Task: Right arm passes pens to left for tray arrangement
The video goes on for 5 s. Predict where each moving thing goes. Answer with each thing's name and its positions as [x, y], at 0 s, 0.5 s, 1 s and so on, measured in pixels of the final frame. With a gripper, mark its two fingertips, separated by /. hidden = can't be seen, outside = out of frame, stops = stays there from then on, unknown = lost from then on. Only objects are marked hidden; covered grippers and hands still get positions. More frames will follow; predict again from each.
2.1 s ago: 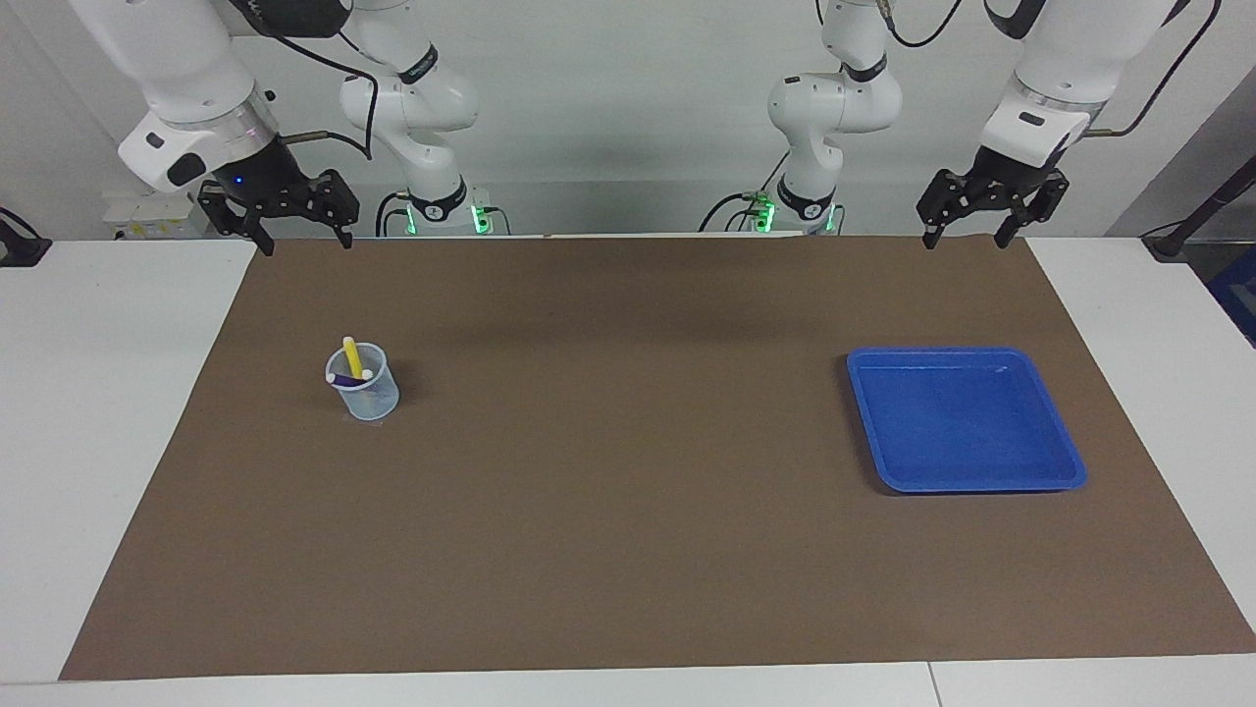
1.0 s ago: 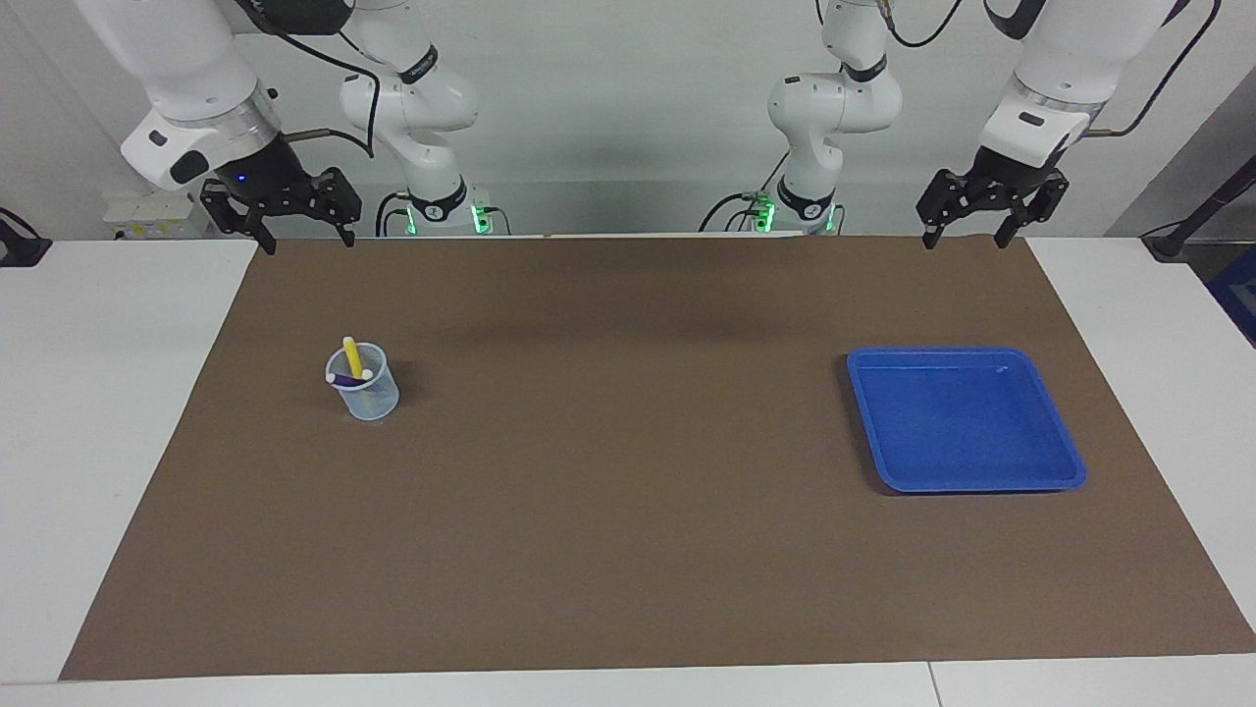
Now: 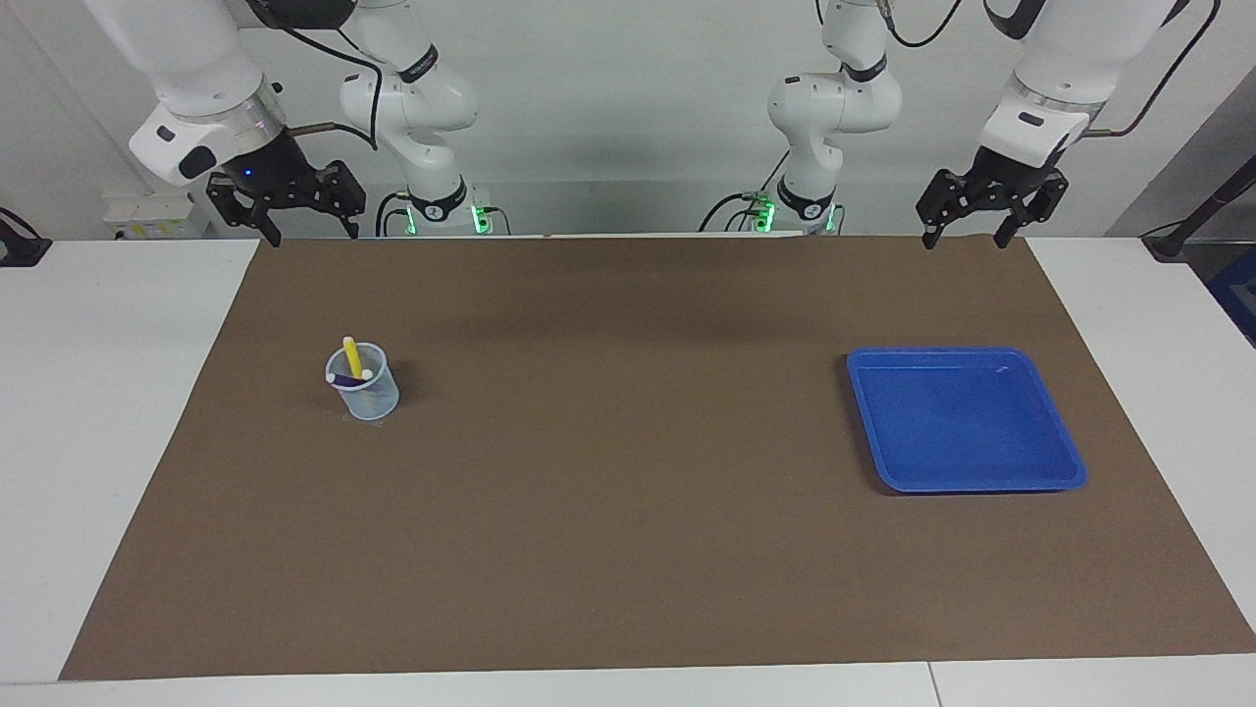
green pen: [367, 389] [367, 389] [367, 389] [367, 389] [367, 389] [367, 389] [367, 389] [367, 389] [367, 389] [365, 387] [343, 365]
robot's left gripper: [933, 243]/[999, 242] [933, 243]/[999, 242] [924, 243]/[990, 242] [884, 239]/[943, 239] [842, 230]/[894, 232] [809, 215]/[856, 222] [784, 208]/[824, 214] [748, 222]/[774, 214] [726, 234]/[742, 217] stops
robot's right gripper: [280, 240]/[352, 233] [295, 284]/[364, 277] [310, 332]/[376, 316] [330, 362]/[390, 338] [350, 372]/[391, 353] [357, 388]/[393, 371] [360, 386]/[389, 372] [356, 384]/[382, 371] [360, 383]/[379, 374] [361, 380]/[372, 376] [326, 358]/[338, 353]

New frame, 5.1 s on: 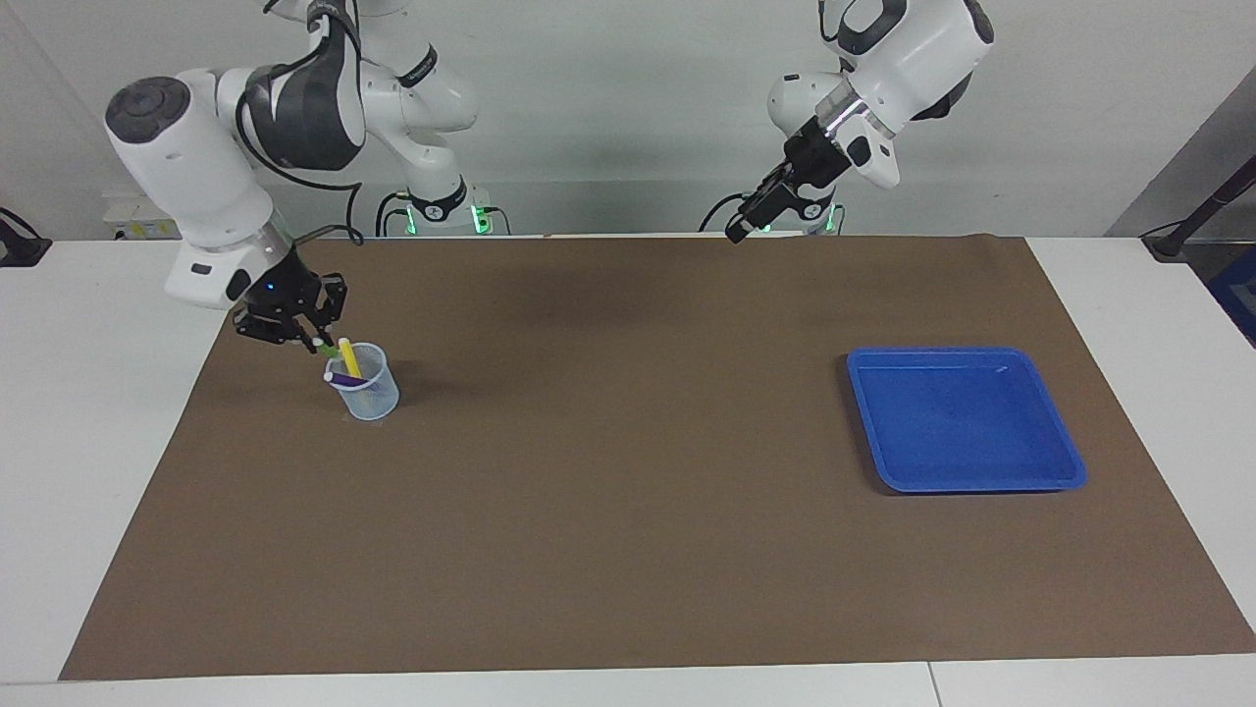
green pen: [337, 359] [382, 322] [510, 314] [602, 316] [652, 301] [677, 286] [689, 275] stops
robot's left gripper: [733, 237]/[742, 215] [736, 239]/[740, 211] [731, 241]/[723, 209] [708, 241]/[685, 209] [689, 257]/[662, 226] [680, 276]/[652, 245] [685, 283]/[661, 257] [699, 286]/[679, 258] [702, 287]/[685, 263] [693, 285]/[683, 269] [688, 283]/[684, 277]
robot's right gripper: [315, 348]/[327, 343] [358, 314]/[370, 309] [476, 307]/[487, 306] [564, 306]/[572, 305] [612, 290]/[620, 289] [637, 276]/[644, 275] [652, 263]/[660, 261] stops

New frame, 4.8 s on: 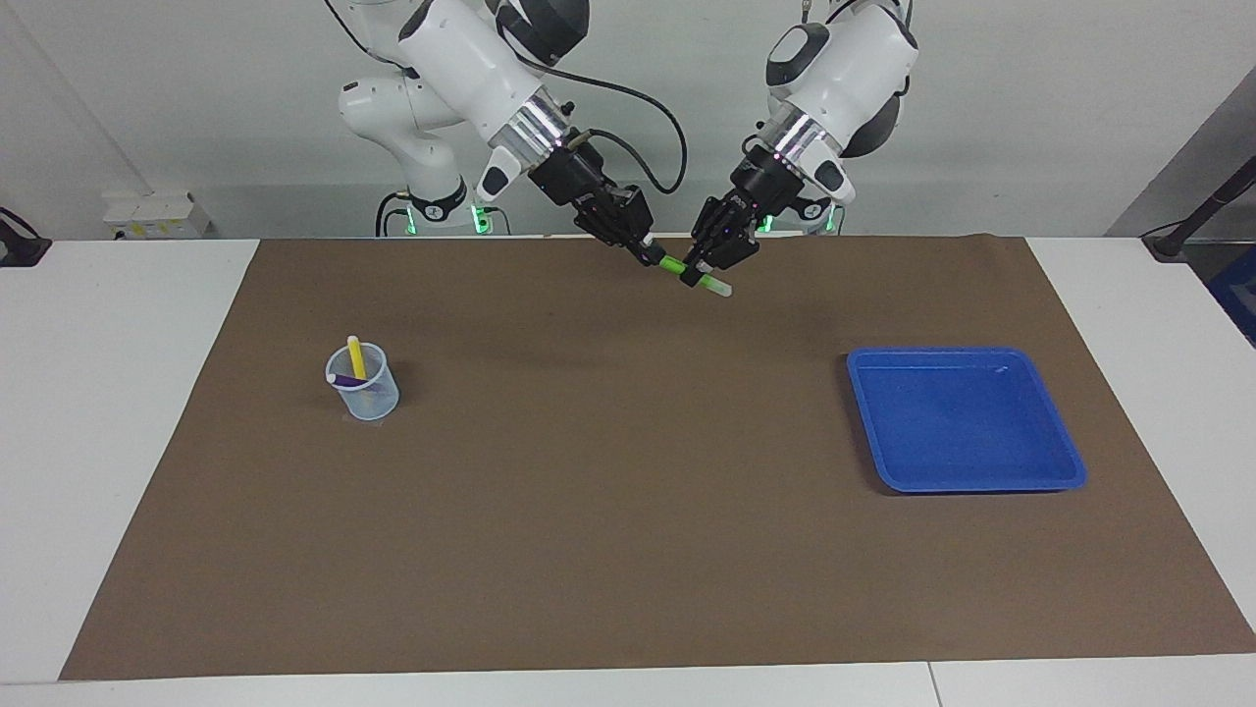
green pen: [695, 275] [692, 274] [689, 273] [748, 270] [828, 267] [896, 278] [913, 321] [918, 362] [912, 392] [906, 413] [903, 414]
robot's left gripper: [687, 282]/[683, 276] [688, 283]/[684, 277] [684, 281]/[682, 275] [739, 276]/[744, 273] [822, 271]/[831, 269] [888, 276]/[899, 276] [905, 319]/[915, 319] [908, 362]/[918, 361] [904, 394]/[914, 393] [896, 417]/[905, 417] [896, 419]/[916, 417]
robot's right gripper: [653, 261]/[660, 260] [654, 261]/[661, 259] [637, 259]/[667, 253] [579, 275]/[622, 274] [476, 294]/[530, 289] [359, 319]/[421, 308] [317, 353]/[373, 344] [321, 372]/[364, 370] [328, 377]/[361, 378] [330, 379]/[352, 380] [337, 379]/[346, 380]

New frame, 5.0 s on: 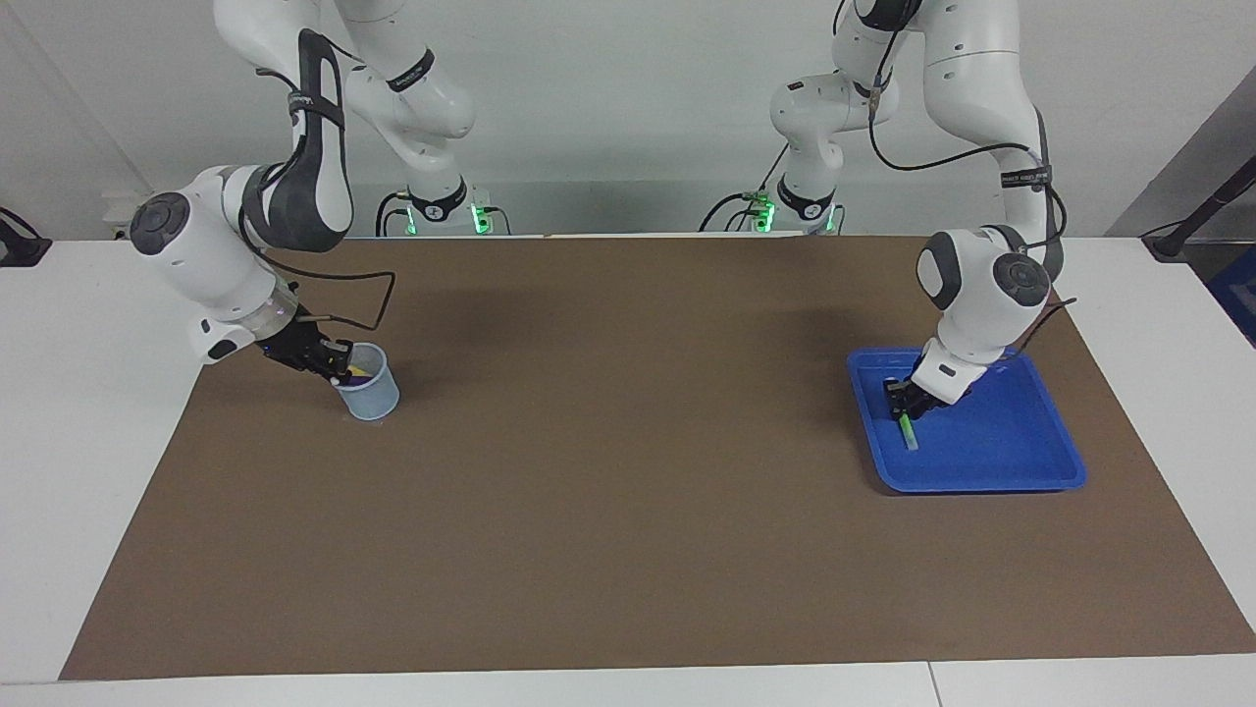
purple pen: [353, 383] [353, 379] [348, 373] [346, 368] [338, 339] [365, 317] [467, 310] [579, 309] [655, 296] [684, 276] [695, 269]
robot's left gripper: [897, 419]/[914, 418] [891, 420]/[922, 416] [908, 403]/[940, 399] [900, 386]/[941, 374] [891, 371]/[927, 349] [877, 351]/[894, 321] [861, 331]/[853, 288] [805, 331]/[776, 281] [751, 302]/[724, 252] [718, 305]/[691, 257] [697, 294]/[672, 250]
robot's right gripper: [337, 379]/[346, 380] [335, 377]/[345, 378] [325, 373]/[335, 373] [323, 366]/[334, 366] [313, 335]/[325, 335] [344, 305]/[357, 303] [428, 300]/[439, 297] [552, 305]/[561, 302] [630, 278]/[639, 275] [655, 259]/[665, 257] [665, 251]/[675, 248]

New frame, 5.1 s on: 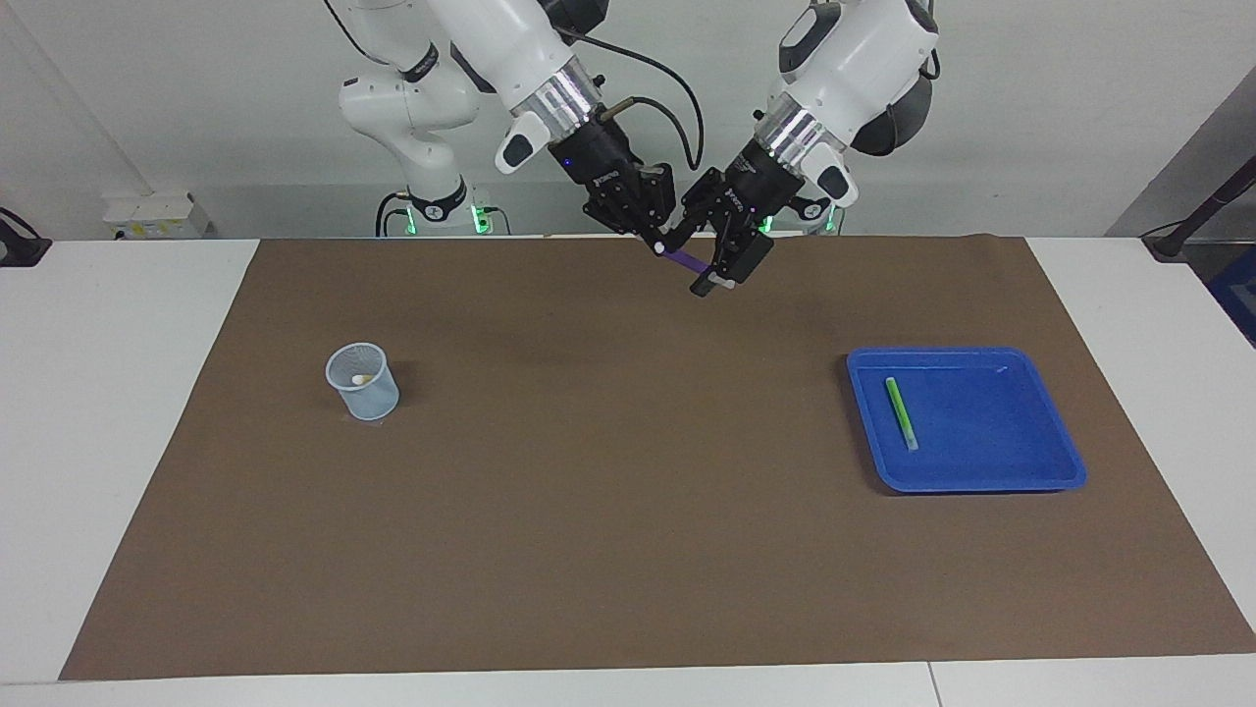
purple pen: [697, 267] [697, 267] [697, 267] [701, 267] [701, 267] [709, 263] [783, 259] [871, 264] [943, 276] [961, 317] [966, 353]
robot's left gripper: [698, 291]/[674, 247] [700, 290]/[679, 247] [698, 289]/[682, 255] [690, 280]/[687, 271] [690, 278]/[686, 270] [692, 273]/[691, 265] [756, 266]/[761, 260] [856, 263]/[865, 260] [928, 263]/[939, 263] [954, 307]/[965, 307] [954, 344]/[965, 343]
robot's right gripper: [665, 251]/[675, 249] [665, 252]/[675, 249] [665, 252]/[675, 249] [668, 249]/[678, 246] [664, 250]/[679, 246] [622, 257]/[670, 246] [519, 285]/[569, 285] [413, 307]/[473, 303] [332, 335]/[395, 323] [323, 375]/[364, 366] [331, 390]/[368, 381]

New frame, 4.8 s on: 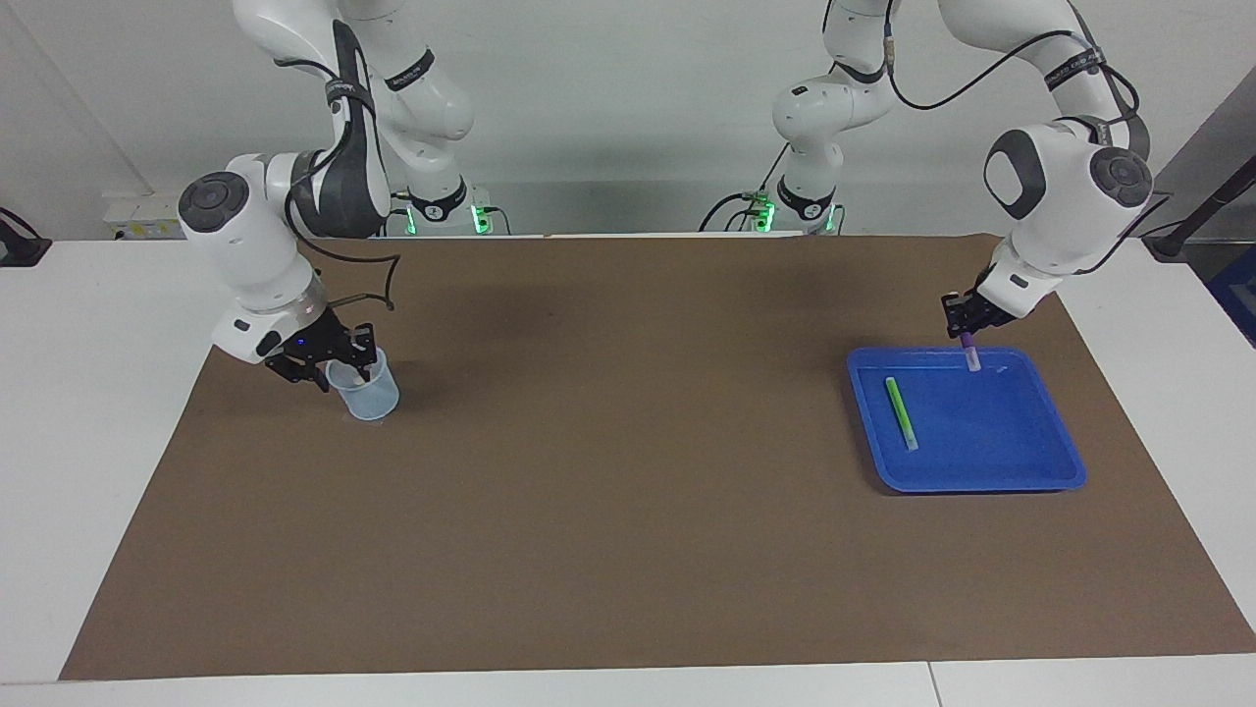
purple pen: [967, 344] [963, 373] [954, 399] [953, 410] stops
yellow pen: [363, 391] [363, 391] [363, 391] [363, 389] [344, 357] [389, 327] [512, 331] [614, 342] [687, 336] [736, 312] [750, 304]
robot's left gripper: [955, 334]/[965, 334] [951, 367]/[961, 366] [942, 398]/[952, 398] [943, 411]/[953, 411] [936, 412]/[969, 410] [946, 408]/[988, 403] [940, 394]/[982, 377] [905, 364]/[930, 337] [874, 327]/[869, 285] [831, 328]/[807, 281] [780, 329]/[757, 281]
robot's right gripper: [327, 388]/[366, 378] [337, 389]/[370, 381] [344, 387]/[373, 380] [353, 386]/[364, 383] [323, 362]/[335, 359] [362, 326]/[375, 322] [491, 327]/[503, 325] [584, 339]/[594, 338] [655, 325]/[663, 324] [700, 300]/[707, 298] [713, 291]/[720, 288]

